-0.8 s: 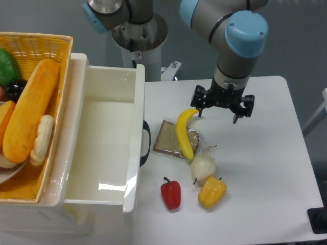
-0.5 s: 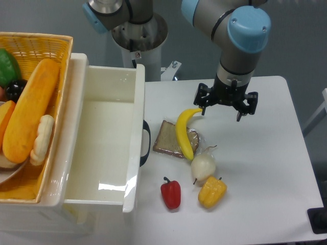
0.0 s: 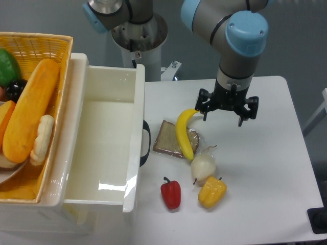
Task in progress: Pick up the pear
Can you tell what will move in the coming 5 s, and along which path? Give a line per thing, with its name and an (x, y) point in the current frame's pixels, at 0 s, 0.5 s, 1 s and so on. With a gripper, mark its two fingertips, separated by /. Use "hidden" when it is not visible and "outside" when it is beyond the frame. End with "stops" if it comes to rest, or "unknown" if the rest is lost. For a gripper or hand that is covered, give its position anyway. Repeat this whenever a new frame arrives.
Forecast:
pale white pear: (203, 167) (203, 167) (203, 167) (203, 167) (203, 167) (203, 167) (203, 167) (202, 167) (202, 167) (202, 165) (197, 157)
gripper: (238, 124)/(206, 119) (238, 136)/(208, 131) (237, 154)/(207, 148) (226, 164)/(199, 152) (222, 167)/(196, 156) (220, 168)/(195, 157) (215, 171)/(191, 159) (214, 170)/(192, 160) (210, 168)/(197, 162) (210, 167)/(196, 160) (205, 158)/(192, 150)

